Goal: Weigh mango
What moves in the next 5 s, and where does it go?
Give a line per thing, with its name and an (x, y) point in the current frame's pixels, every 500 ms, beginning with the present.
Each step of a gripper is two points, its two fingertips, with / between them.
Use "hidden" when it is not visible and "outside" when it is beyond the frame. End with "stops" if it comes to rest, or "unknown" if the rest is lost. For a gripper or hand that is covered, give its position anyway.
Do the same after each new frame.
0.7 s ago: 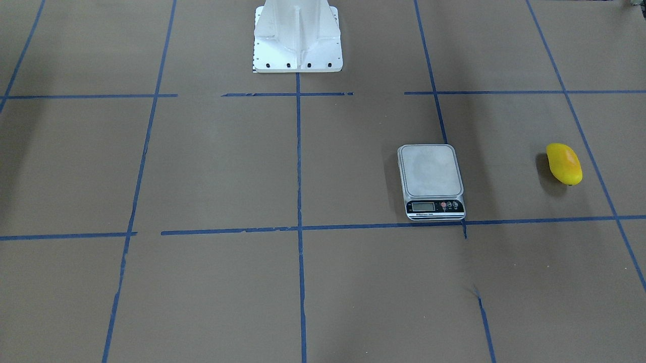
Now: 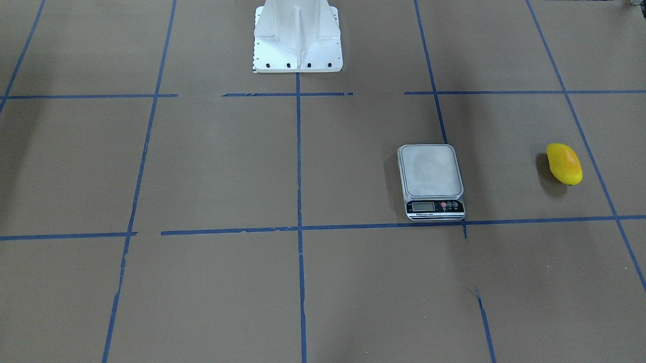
yellow mango: (564, 163) (564, 163) (564, 163) (564, 163) (564, 163) (564, 163) (556, 162) (549, 160) (523, 161) (460, 166) (438, 168)
robot's left gripper: outside outside/(645, 135) (617, 152)/(584, 152) (591, 158)/(560, 158) (580, 158)/(550, 157) (576, 158)/(546, 157) (566, 158)/(546, 157) (564, 146)/(542, 145) (514, 152)/(491, 154) (452, 157)/(431, 159) (442, 162)/(421, 164)

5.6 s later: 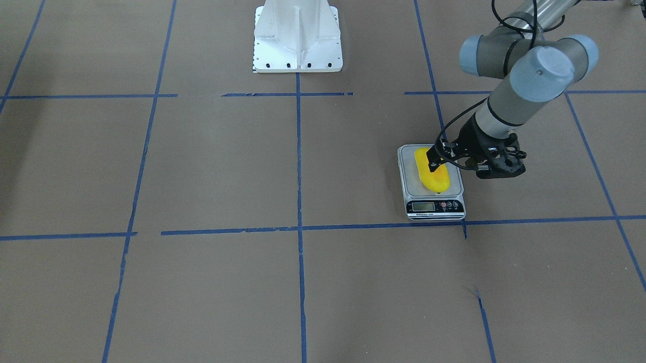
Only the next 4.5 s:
robot's left gripper: (464, 165)/(431, 167) (561, 167)/(521, 167) outside/(639, 149) outside outside stops

